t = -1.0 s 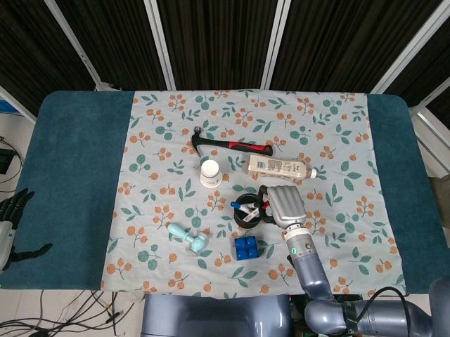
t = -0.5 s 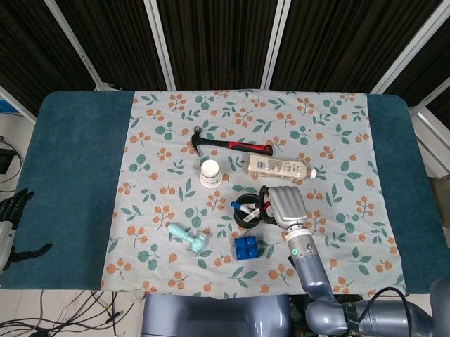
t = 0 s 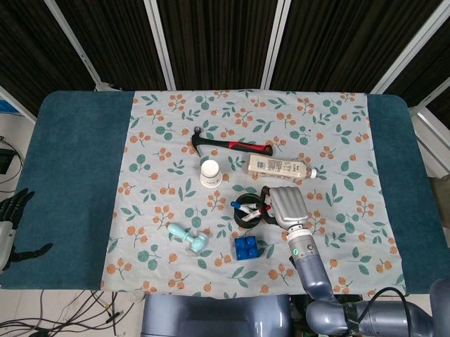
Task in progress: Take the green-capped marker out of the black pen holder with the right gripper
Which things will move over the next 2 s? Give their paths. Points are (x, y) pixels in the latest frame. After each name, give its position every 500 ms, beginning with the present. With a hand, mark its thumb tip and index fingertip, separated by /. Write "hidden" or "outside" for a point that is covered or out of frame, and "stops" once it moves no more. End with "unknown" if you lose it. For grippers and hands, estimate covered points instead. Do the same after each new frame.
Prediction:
green-capped marker: (253, 206) (258, 203) (277, 194) (306, 206) (314, 215)
right robot hand: (263, 209)/(262, 203) (268, 207)/(267, 201) (287, 199)/(288, 192) (316, 210)/(317, 203) (328, 217)/(332, 187)

